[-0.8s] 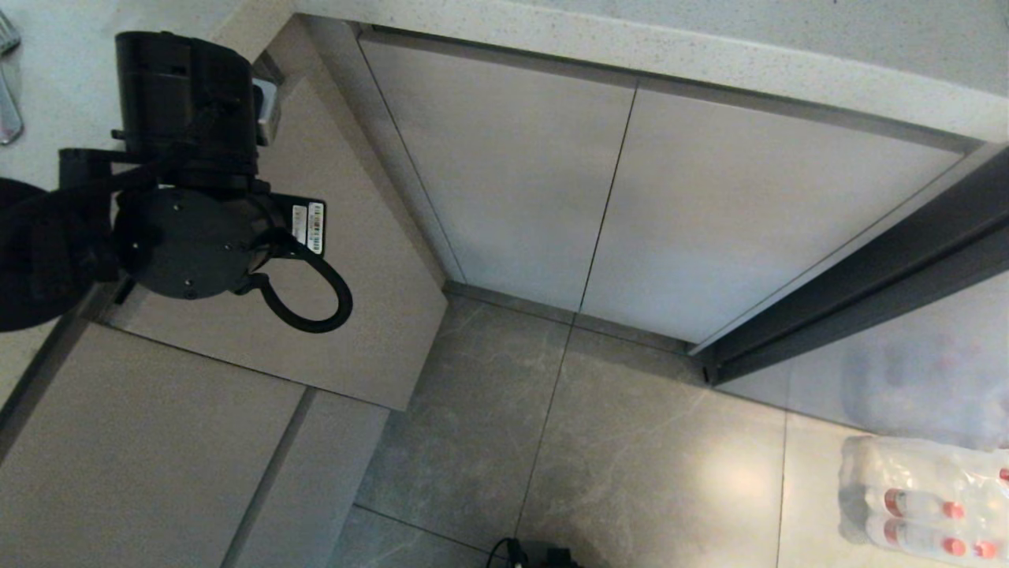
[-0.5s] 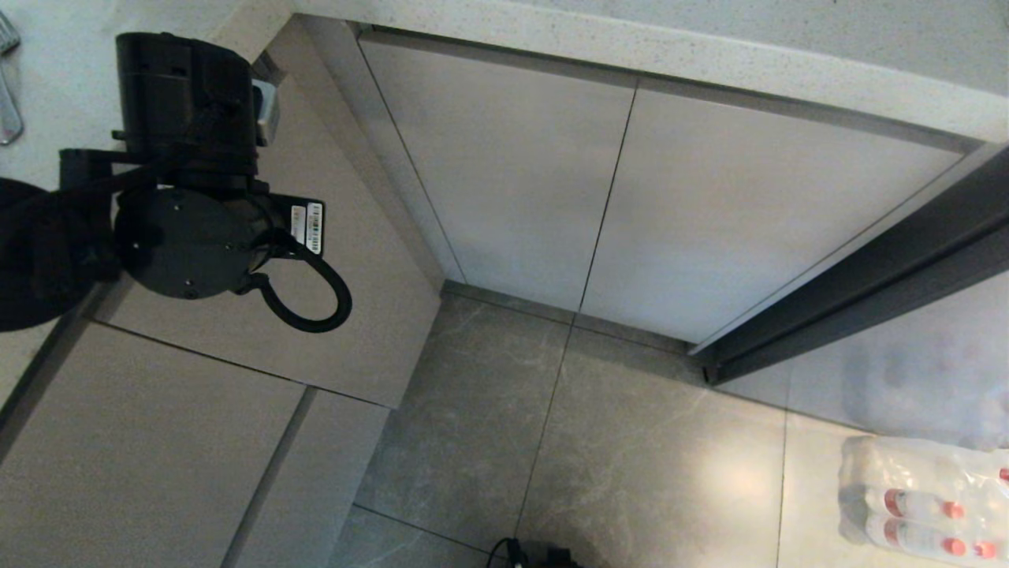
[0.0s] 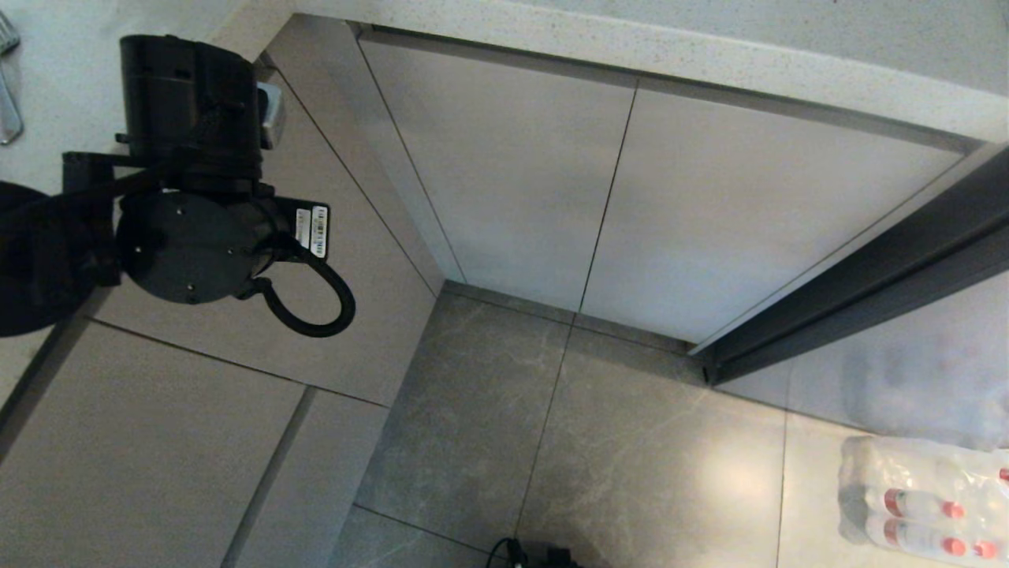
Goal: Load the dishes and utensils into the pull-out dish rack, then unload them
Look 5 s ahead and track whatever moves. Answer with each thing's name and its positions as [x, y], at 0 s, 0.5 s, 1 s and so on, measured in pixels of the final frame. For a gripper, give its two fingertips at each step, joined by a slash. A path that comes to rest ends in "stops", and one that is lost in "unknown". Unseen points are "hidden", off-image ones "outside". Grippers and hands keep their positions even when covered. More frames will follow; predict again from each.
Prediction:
beige pull-out dish rack drawer: [277, 259] [277, 259] [277, 259] [277, 259] [277, 259] [277, 259] [277, 259] [277, 259] [306, 282] [337, 307] [356, 333]
robot's left gripper: [271, 212]/[273, 213] [281, 178]/[284, 179] outside outside outside outside outside stops

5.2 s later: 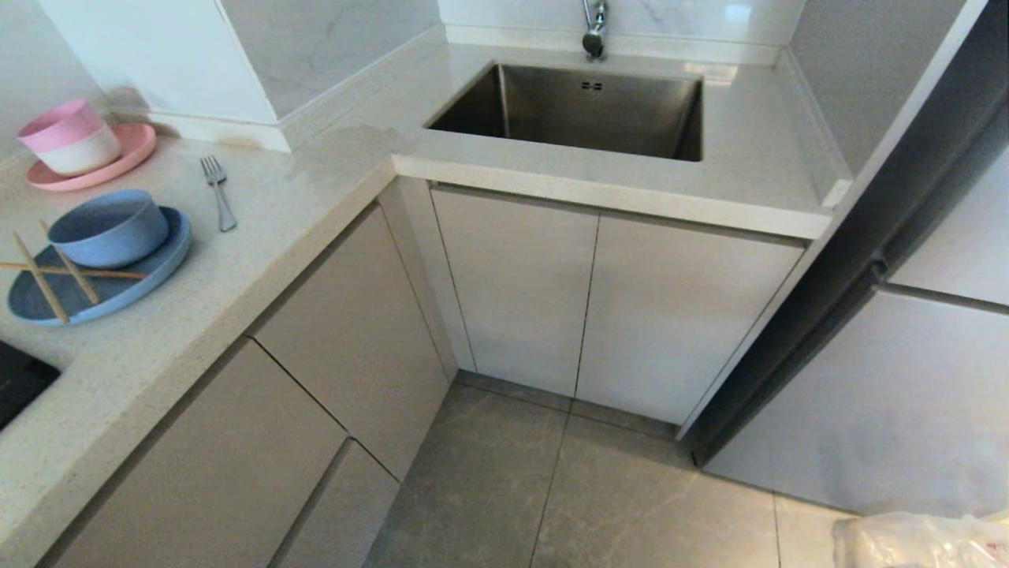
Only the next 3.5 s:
beige pull-out dish rack drawer: [363, 344] [374, 367] [385, 390] [393, 412] [395, 420] stops

